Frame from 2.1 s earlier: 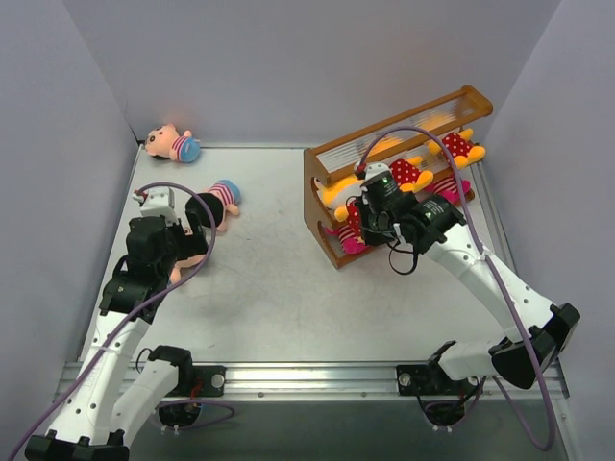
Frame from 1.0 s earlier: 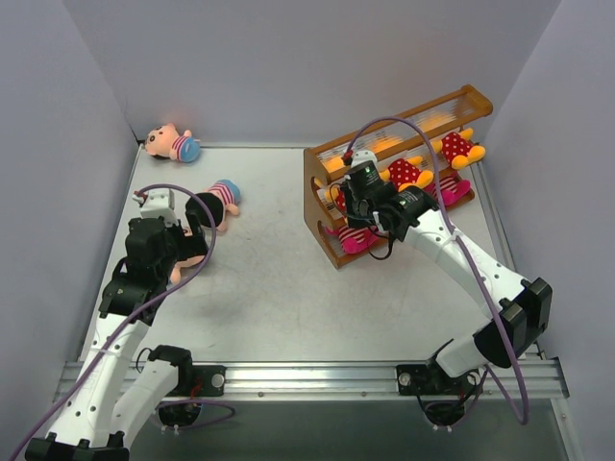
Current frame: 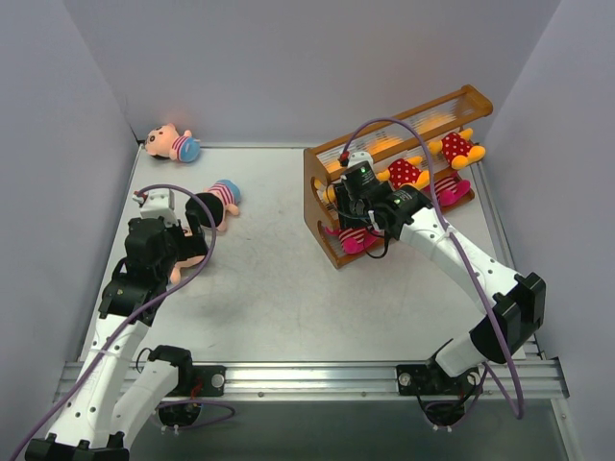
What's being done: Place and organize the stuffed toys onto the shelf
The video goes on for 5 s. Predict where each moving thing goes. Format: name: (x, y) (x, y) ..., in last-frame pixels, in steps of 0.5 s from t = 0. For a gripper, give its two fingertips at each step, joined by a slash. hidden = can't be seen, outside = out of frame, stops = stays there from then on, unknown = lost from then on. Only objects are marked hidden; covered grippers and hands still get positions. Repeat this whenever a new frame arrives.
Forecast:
boy doll in striped shirt: (181, 251) (181, 251) (181, 251) (182, 252) (183, 253) (188, 254) (192, 255) (214, 258) (229, 259) (232, 260) (240, 262)
robot's left gripper: (167, 234)/(202, 230) (167, 234)/(201, 230) (167, 234)/(201, 230) (168, 235)/(203, 231) (163, 245)/(196, 238) (130, 261)/(159, 242) (142, 274)/(166, 253) (202, 287)/(225, 268) (197, 260)/(223, 247) (192, 244)/(217, 233) (227, 252)/(251, 243)
robot's right gripper: (343, 219)/(357, 216) (340, 219)/(361, 214) (339, 214)/(368, 208) (353, 204)/(393, 192) (358, 213)/(397, 198) (347, 223)/(381, 204) (349, 229)/(382, 208) (348, 229)/(381, 208) (344, 230)/(377, 209) (345, 231)/(379, 210) (340, 234)/(372, 212)

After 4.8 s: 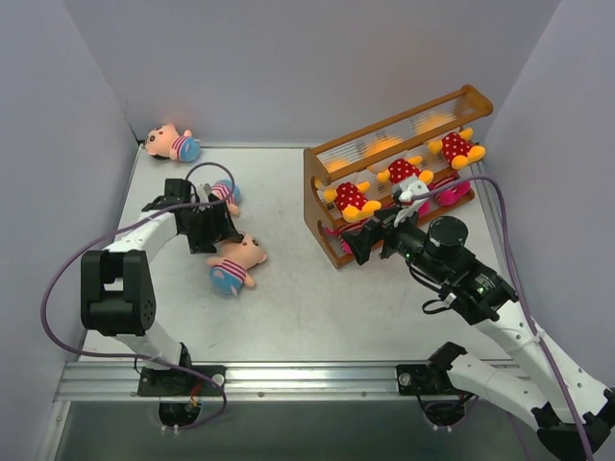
boy doll in striped shirt: (238, 262) (241, 255) (236, 231) (238, 223) (245, 221) (273, 211) (329, 180) (384, 149) (434, 114) (465, 92) (463, 93)
robot's left gripper: (217, 250)/(240, 241) (238, 245)/(244, 242) (226, 220)/(230, 215) (224, 213)/(226, 207) (237, 213)/(239, 208) (242, 213)/(247, 208) (223, 188)/(245, 183) (203, 200)/(233, 197) (201, 243)/(232, 243) (188, 243)/(221, 244) (190, 245)/(223, 246)
robot's right gripper: (343, 232)/(375, 211) (333, 241)/(363, 217) (295, 257)/(322, 232) (256, 244)/(284, 227) (243, 236)/(269, 225) (257, 232)/(261, 230) (300, 205)/(304, 203) (391, 155)/(396, 154) (450, 116)/(455, 114) (474, 95)/(479, 92) (465, 96)/(469, 93)

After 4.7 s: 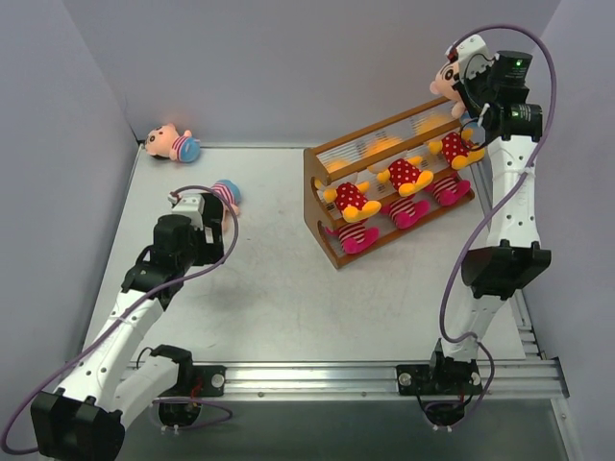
robot's right gripper: (470, 96)/(474, 93) (461, 97)/(469, 92) (451, 101)/(476, 86) (448, 101)/(481, 82) (446, 96)/(484, 79) (479, 78)/(523, 86) (477, 98)/(512, 121) (471, 103)/(495, 125) (475, 104)/(487, 116) (467, 106)/(476, 114) (469, 108)/(470, 110)

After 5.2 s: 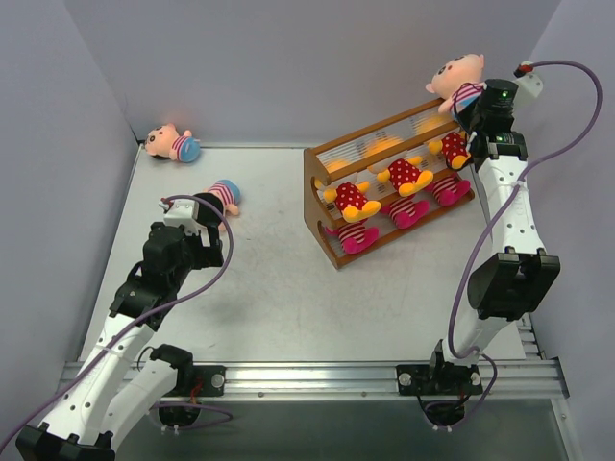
robot's right gripper: (469, 110)/(471, 111) (434, 99)/(451, 110) (430, 99)/(448, 111) (432, 104)/(447, 115) (429, 108)/(443, 119) (432, 106)/(445, 117) (437, 104)/(448, 114) (443, 108)/(445, 111) (443, 108)/(445, 110) (448, 104)/(450, 106) (442, 110)/(445, 112)

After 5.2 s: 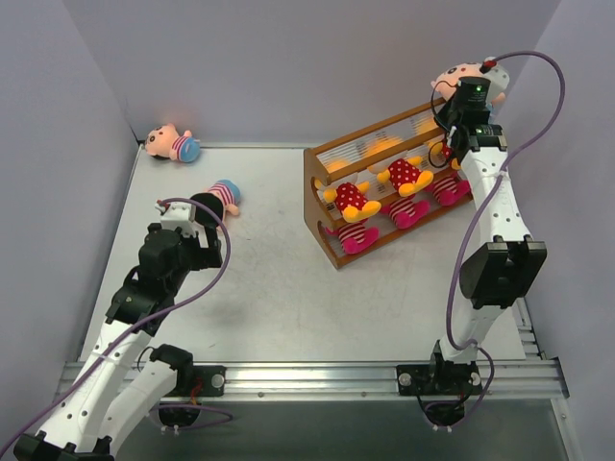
robot's left gripper: (184, 240)/(219, 241) (185, 240)/(219, 241) (185, 240)/(219, 241) (185, 240)/(219, 241) (185, 240)/(219, 241) (185, 240)/(219, 241) (185, 240)/(219, 241) (185, 240)/(219, 241) (186, 240)/(220, 241) (189, 241)/(222, 238) (183, 222)/(215, 218)
robot's right gripper: (444, 113)/(447, 115) (443, 116)/(446, 117) (443, 117)/(446, 119) (445, 120)/(448, 121) (445, 120)/(448, 121) (448, 120)/(452, 121) (448, 120)/(456, 122) (440, 118)/(460, 124) (439, 106)/(470, 114) (461, 123)/(510, 127) (437, 174)/(486, 169)

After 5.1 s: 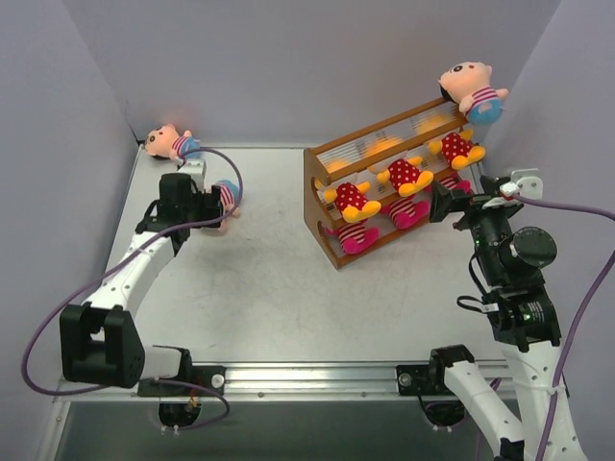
black-haired boy doll in striped shirt: (213, 205) hidden (211, 201) hidden (224, 197) (234, 214) (243, 232) (250, 243) (250, 245) (250, 246) (248, 232)
robot's left gripper: (183, 212)/(215, 214) (203, 200)/(225, 221) (206, 208)/(209, 212) (210, 195)/(213, 197) (215, 207)/(218, 207) (238, 236)/(240, 235) (241, 251)/(243, 251) (240, 256)/(242, 255) (214, 242)/(238, 247) (201, 233)/(230, 242) (212, 235)/(238, 242)
robot's right gripper: (434, 180)/(482, 175) (424, 184)/(471, 176) (416, 184)/(461, 175) (399, 191)/(441, 174) (334, 230)/(360, 196) (297, 262)/(309, 221) (276, 267)/(276, 228) (258, 269)/(256, 248) (252, 257)/(253, 253) (251, 248)/(253, 245) (254, 233)/(257, 232)

